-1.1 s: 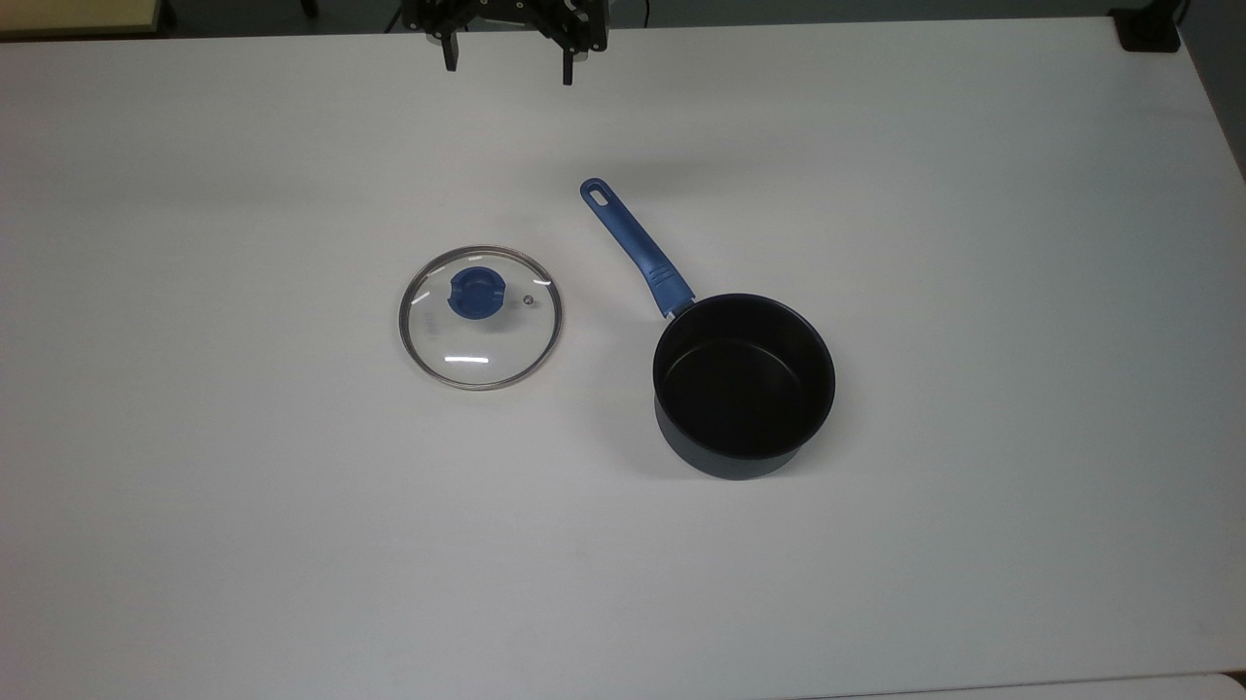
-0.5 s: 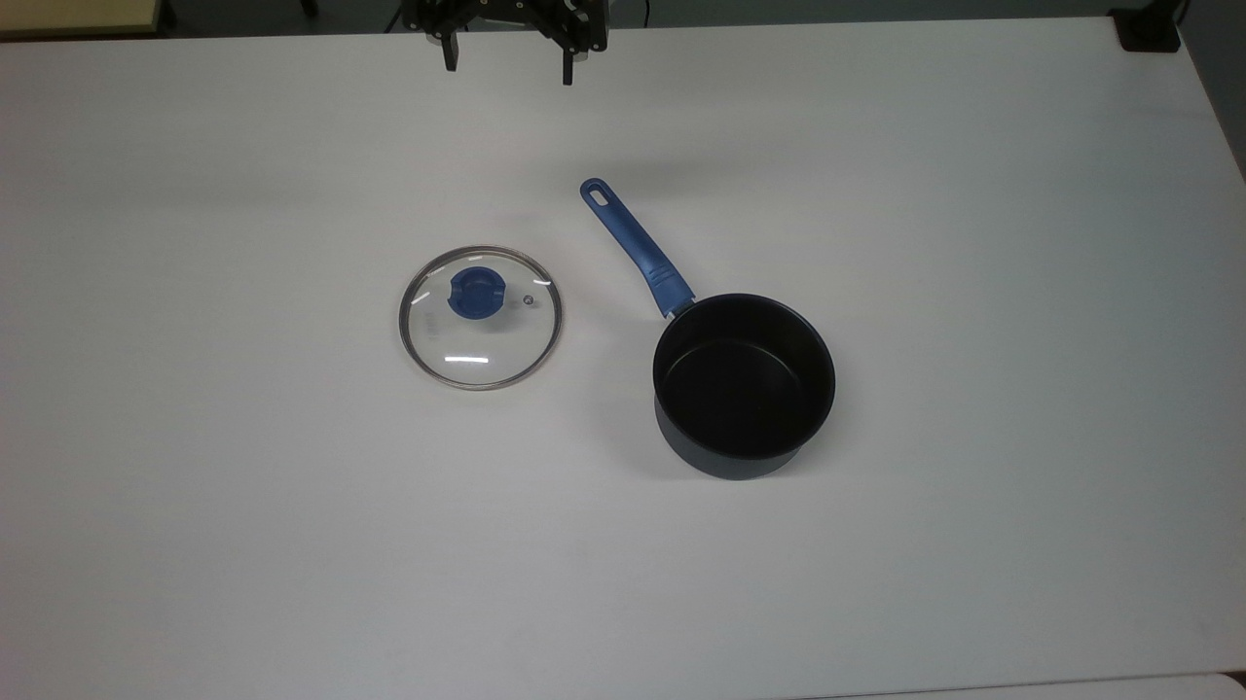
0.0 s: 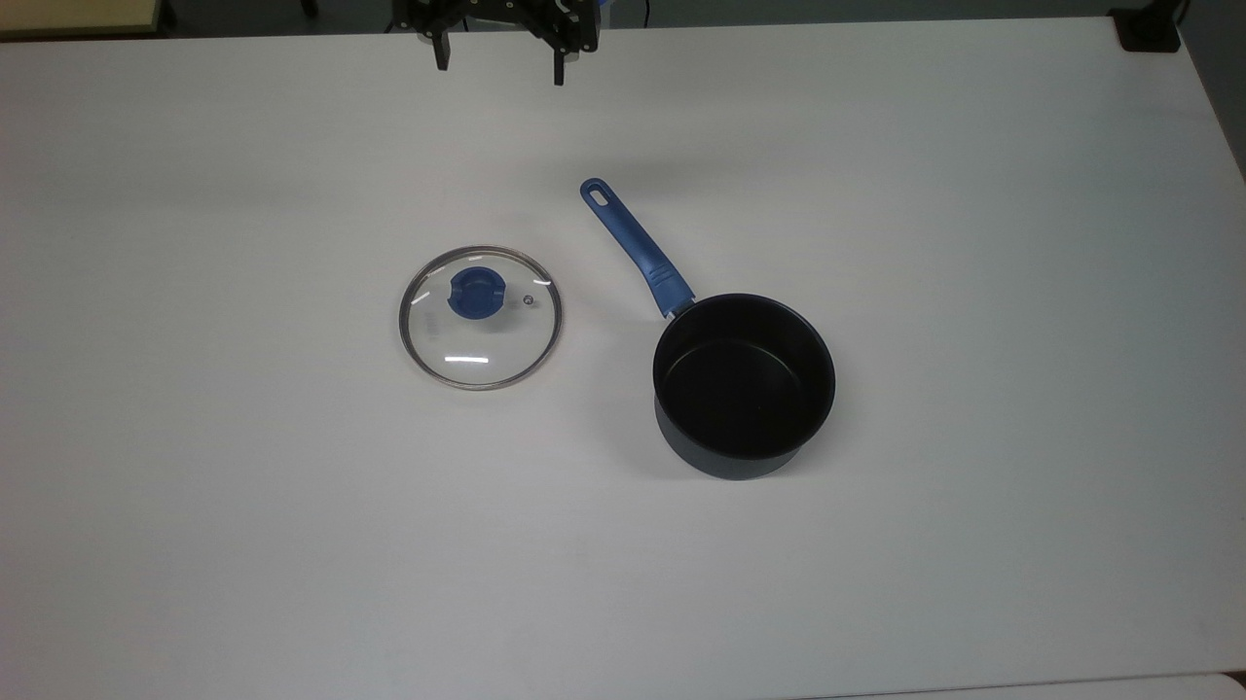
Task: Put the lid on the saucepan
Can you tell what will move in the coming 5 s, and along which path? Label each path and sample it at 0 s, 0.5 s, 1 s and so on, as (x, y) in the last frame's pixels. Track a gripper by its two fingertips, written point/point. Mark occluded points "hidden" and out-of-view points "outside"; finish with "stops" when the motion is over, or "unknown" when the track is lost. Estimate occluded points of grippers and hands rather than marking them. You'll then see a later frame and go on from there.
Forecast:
glass lid with blue knob: (481, 317) (481, 317) (481, 317) (481, 317) (481, 317) (477, 316) (472, 313) (568, 315) (701, 326) (744, 344) (755, 362)
gripper: (448, 57)/(554, 71) (414, 57)/(520, 70) (363, 115)/(467, 122) (408, 223)/(500, 231) (445, 268)/(527, 277) (461, 276)/(515, 281) (449, 275)/(504, 283) (518, 276)/(579, 292) (677, 287)/(741, 302) (712, 304)/(775, 317) (729, 322)/(789, 333)

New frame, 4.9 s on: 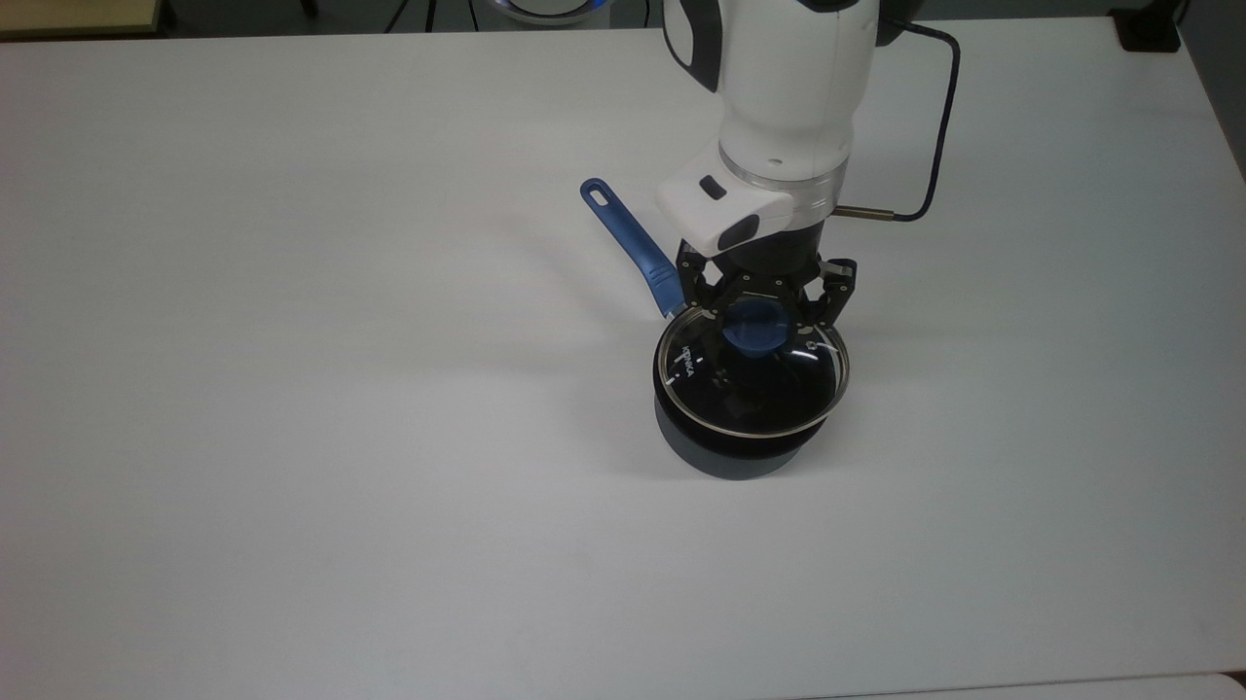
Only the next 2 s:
gripper: (725, 322)/(786, 333) (729, 322)/(795, 334) (709, 317)/(805, 335) (597, 232)/(697, 245) (455, 81)/(560, 95)

